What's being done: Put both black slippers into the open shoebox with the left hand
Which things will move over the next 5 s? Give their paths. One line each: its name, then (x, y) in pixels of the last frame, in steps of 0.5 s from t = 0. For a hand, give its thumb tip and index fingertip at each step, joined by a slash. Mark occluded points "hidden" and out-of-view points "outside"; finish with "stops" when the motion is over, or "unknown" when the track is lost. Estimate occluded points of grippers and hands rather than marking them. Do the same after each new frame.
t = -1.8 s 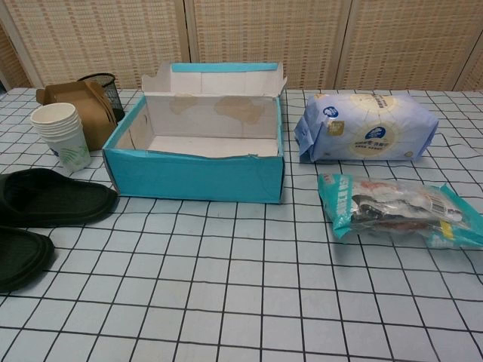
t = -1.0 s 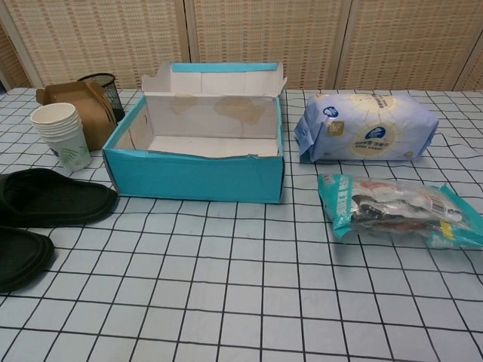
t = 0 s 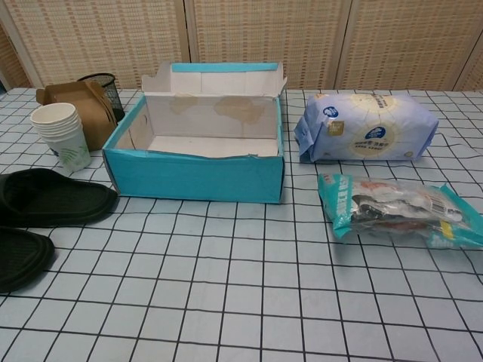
black slipper: (11, 259) (14, 253) (12, 215) (22, 159) (84, 80) (194, 60) (213, 92) (202, 127) (202, 140) (208, 142) (208, 142)
five-fingered robot hand: outside outside outside outside (56, 95)/(79, 54) (166, 69)/(186, 40) (198, 99)/(208, 74) (202, 137)/(202, 113) (194, 149)/(205, 118) (180, 125)/(208, 78) (104, 121)/(146, 74)

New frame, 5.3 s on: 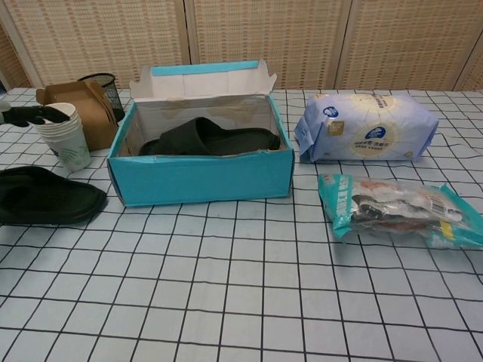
black slipper: (37, 197) (36, 196) (35, 193) (35, 191) (33, 189) (38, 120) (82, 55) (181, 73) (215, 94) (197, 131) (194, 147)
five-fingered robot hand: (1, 155)/(69, 118) (2, 192)/(41, 155) (5, 199)/(36, 166) (5, 199)/(35, 166) (4, 199)/(31, 171) (2, 126)/(20, 112) (54, 57)/(78, 34) (166, 63)/(186, 44) (204, 81)/(221, 64) (190, 121)/(208, 105) (188, 141)/(206, 126)

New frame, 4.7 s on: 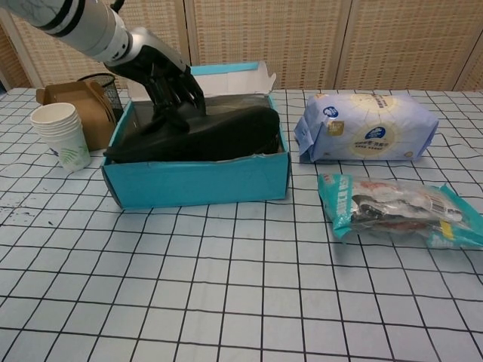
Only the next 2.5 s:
black slipper: (194, 138) (195, 153) (188, 164) (189, 156) stops
turquoise shoebox: (198, 141) (195, 144) (189, 146) (190, 142) stops
five-fingered robot hand: (188, 130)/(205, 115) (189, 149)/(206, 133) (181, 164)/(199, 148) (189, 140)/(218, 116) (168, 82)/(198, 45) outside

